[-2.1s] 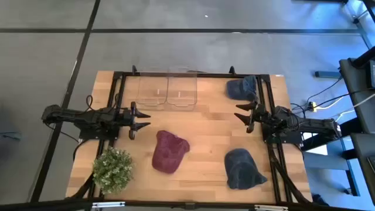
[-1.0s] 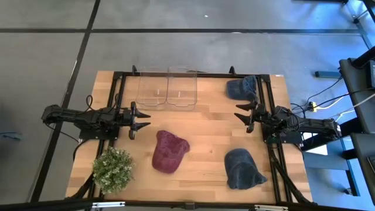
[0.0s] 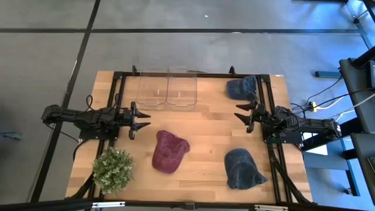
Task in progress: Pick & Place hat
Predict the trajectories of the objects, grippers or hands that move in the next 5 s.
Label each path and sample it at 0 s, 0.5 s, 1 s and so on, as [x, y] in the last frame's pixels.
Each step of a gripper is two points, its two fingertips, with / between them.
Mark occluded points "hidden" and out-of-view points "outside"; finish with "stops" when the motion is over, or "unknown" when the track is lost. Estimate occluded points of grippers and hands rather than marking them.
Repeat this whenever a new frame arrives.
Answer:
maroon cap: [170, 151] [170, 151] [170, 151] [170, 151] [170, 151] [170, 151] [170, 151] [170, 151] [170, 151] [179, 136] [171, 107]
robot's left gripper: [151, 117]/[151, 123] [151, 117]/[151, 123] [151, 116]/[151, 122] [150, 110]/[150, 116] [147, 95]/[148, 100] [175, 111]/[176, 117] [180, 129]/[180, 134] [175, 135]/[175, 140] [175, 138]/[175, 139] [178, 128]/[178, 129] [169, 86]/[169, 87]
robot's right gripper: [234, 113]/[236, 106] [234, 112]/[236, 105] [235, 110]/[237, 103] [235, 108]/[238, 101] [238, 102]/[242, 97] stops

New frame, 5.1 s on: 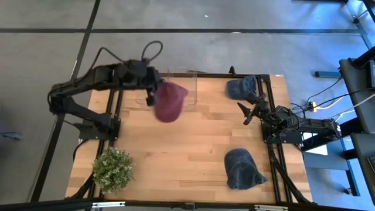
maroon cap: [169, 100] [156, 76] [154, 79] [155, 75] stops
robot's left gripper: [164, 80]/[164, 81] [152, 67]/[152, 68] [154, 66]/[154, 67] [155, 57]/[156, 60] [154, 56]/[155, 60] [156, 52]/[159, 58] [175, 61]/[176, 67] [177, 68]/[177, 74] [177, 75]/[177, 81] stops
robot's right gripper: [238, 102]/[242, 96] [238, 102]/[242, 96] [238, 102]/[242, 96] [238, 102]/[242, 97] [238, 102]/[242, 97] [243, 96]/[247, 91] [249, 87]/[253, 83] [254, 83]/[261, 83] [250, 93]/[257, 93] [250, 93]/[257, 91] [247, 94]/[254, 92]

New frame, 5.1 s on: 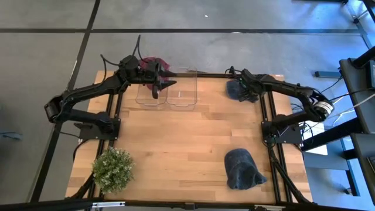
dark blue denim cap: [243, 89] [243, 89] [236, 84] [227, 83] [204, 104] [189, 109] [186, 110] [184, 109] [182, 104] [180, 99] [178, 89]
robot's left gripper: [177, 75]/[177, 81] [177, 75]/[177, 81] [177, 74]/[177, 80] [177, 75]/[177, 79] [177, 79]/[177, 82] [177, 83]/[177, 86] [180, 94]/[178, 98] [180, 94]/[178, 98] [180, 95]/[179, 97] [179, 95]/[179, 95] [177, 79]/[177, 80]
robot's right gripper: [248, 95]/[255, 92] [248, 97]/[251, 95] [249, 87]/[249, 87] [238, 77]/[238, 77] [211, 96]/[211, 96] [196, 102]/[196, 102] [193, 101]/[193, 101] [193, 101]/[193, 101] [193, 100]/[193, 100] [193, 101]/[193, 99] [207, 97]/[207, 89]

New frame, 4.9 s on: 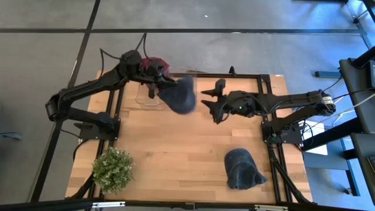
dark blue denim cap: [179, 95] [179, 78] [182, 79] [183, 75] stops
robot's left gripper: [177, 83]/[177, 84] [183, 72]/[183, 73] [186, 68]/[186, 69] [186, 67]/[186, 68] [188, 61]/[187, 62] [191, 64]/[190, 66] [188, 60]/[187, 62] [187, 51]/[186, 57] [198, 67]/[198, 72] [216, 113]/[215, 120] [219, 137]/[219, 144]
robot's right gripper: [202, 100]/[202, 92] [219, 90]/[221, 83] [222, 90]/[224, 82] [221, 89]/[223, 82] [221, 89]/[223, 82] [221, 89]/[223, 82] [221, 89]/[223, 82] [221, 89]/[223, 82] [219, 93]/[222, 86] [222, 126]/[223, 119] [237, 160]/[237, 153]

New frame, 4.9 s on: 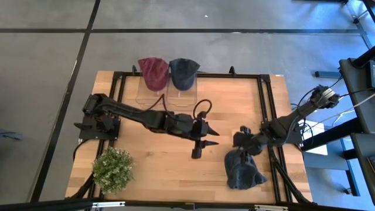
blue denim cap: [243, 171] [243, 171] [243, 171] [241, 170] [235, 165] [226, 152] [213, 144] [209, 137] [207, 135] [206, 134] [208, 131]
robot's left gripper: [219, 135]/[218, 142] [215, 138]/[215, 144] [215, 139]/[215, 145] [215, 139]/[215, 145] [215, 139]/[215, 145] [203, 129]/[205, 134] [200, 128]/[202, 130] [199, 132]/[202, 134] [200, 127]/[202, 129] [199, 131]/[202, 134] [201, 132]/[201, 133]
robot's right gripper: [233, 155]/[233, 147] [245, 169]/[247, 163] [253, 170]/[255, 164] [250, 171]/[252, 165] [243, 161]/[243, 161] [234, 144]/[234, 144] [215, 133]/[215, 133] [210, 129]/[210, 129] [210, 132]/[210, 132] [208, 129]/[208, 129] [208, 129]/[208, 129]

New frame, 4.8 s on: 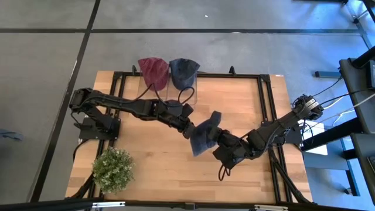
blue denim cap: [206, 134] [211, 127] [213, 119] [208, 107] [202, 102] [200, 102] [199, 104] [198, 104] [199, 96] [190, 87] [187, 82]
robot's left gripper: [200, 132]/[201, 133] [201, 131]/[201, 131] [197, 126]/[197, 126] [191, 114]/[191, 114] [183, 107]/[183, 108] [180, 109]/[180, 109] [179, 110]/[179, 110] [180, 107]/[180, 108] [176, 93]/[173, 97] [164, 76]/[163, 80] [166, 76]/[165, 81]
robot's right gripper: [208, 129]/[208, 129] [215, 130]/[214, 128] [236, 121]/[236, 118] [239, 107]/[239, 103] [216, 94]/[221, 83] [210, 92]/[213, 83] [211, 97]/[211, 91] [211, 95]/[211, 94] [216, 82]/[216, 82] [195, 76]/[196, 75] [188, 68]/[188, 67]

